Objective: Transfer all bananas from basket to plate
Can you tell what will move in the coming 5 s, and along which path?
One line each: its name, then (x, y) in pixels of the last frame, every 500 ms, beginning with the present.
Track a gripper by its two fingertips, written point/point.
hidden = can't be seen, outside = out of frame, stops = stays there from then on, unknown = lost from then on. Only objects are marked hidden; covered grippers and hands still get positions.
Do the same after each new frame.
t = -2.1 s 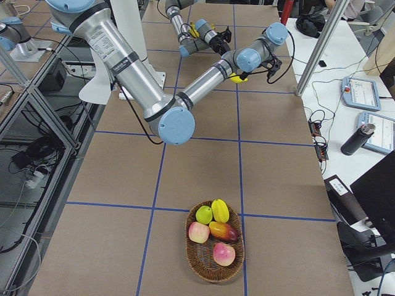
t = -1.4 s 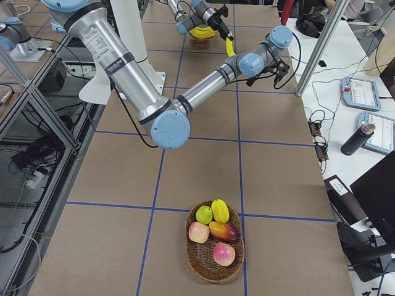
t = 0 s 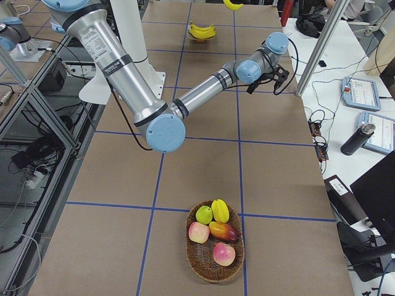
yellow banana: (231, 4) (225, 12) (218, 19) (216, 21) (215, 21) (214, 22) (212, 26) (210, 29) (208, 31) (207, 32) (206, 33)
robot's left gripper: outside outside (215, 9)/(215, 10) (211, 12)/(211, 12) (211, 11)/(212, 12) (210, 14)/(210, 15) (208, 16)/(208, 18) (206, 20)/(206, 21) (204, 23)/(204, 24) stops
robot's right gripper: (259, 79)/(250, 93) (258, 80)/(249, 93) (257, 81)/(248, 94) (256, 82)/(247, 95) (256, 83)/(247, 96) (256, 85)/(247, 97) (256, 85)/(247, 98) stops

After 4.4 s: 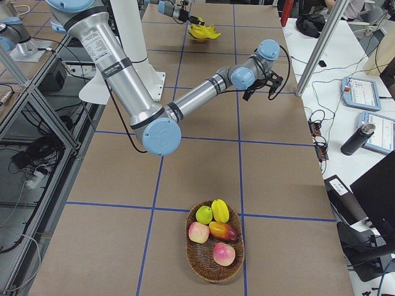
yellow banana: (207, 32) (206, 33) (204, 34) (201, 32) (199, 30) (198, 27) stops
robot's left gripper: (204, 23)/(204, 24) (202, 24)/(202, 25) (201, 25)/(201, 24) (200, 22)/(201, 20) (198, 22)/(199, 20) (196, 23)/(197, 19) (196, 18)/(197, 15) (195, 19)/(197, 15) (194, 22)/(195, 18) (194, 18)/(196, 15) (194, 18)/(197, 14)
robot's right gripper: (255, 87)/(246, 99) (254, 88)/(245, 100) (253, 88)/(245, 101) (252, 90)/(244, 102) (250, 90)/(242, 103) (250, 90)/(242, 102) (249, 91)/(241, 104) (248, 92)/(240, 104) (247, 93)/(239, 105) stops

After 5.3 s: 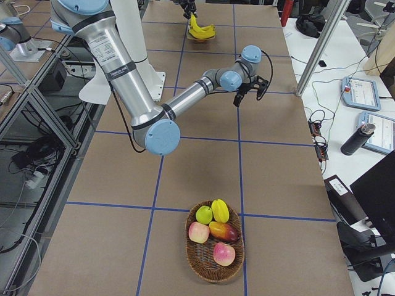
yellow banana: (196, 27) (196, 27) (196, 27) (196, 27) (199, 27) (202, 27) stops
robot's left gripper: (193, 21)/(196, 17) (193, 22)/(196, 18) (194, 20)/(197, 17) (195, 21)/(197, 18) (193, 23)/(197, 18) (192, 24)/(197, 16) (192, 19)/(198, 11) (193, 17)/(198, 7) (196, 21)/(201, 11) (208, 25)/(214, 14) (232, 17)/(240, 7)
robot's right gripper: (244, 94)/(237, 106) (243, 94)/(236, 106) (242, 95)/(235, 106) (241, 95)/(234, 107) (241, 96)/(234, 107) (241, 96)/(234, 107) (240, 97)/(234, 108) (240, 98)/(233, 109) (239, 101)/(233, 112) stops

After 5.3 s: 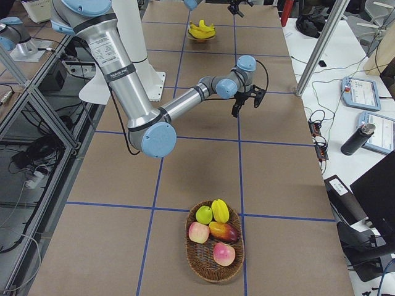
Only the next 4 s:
robot's left gripper: (244, 15)/(253, 5) (261, 6)/(269, 2) outside/(267, 1) outside/(252, 4) outside/(236, 3) outside/(230, 3) outside/(226, 1) outside outside
robot's right gripper: (242, 105)/(236, 116) (249, 117)/(245, 130) (257, 140)/(255, 154) (258, 160)/(257, 176) (253, 180)/(253, 200) (248, 189)/(249, 211) (247, 187)/(245, 209) stops

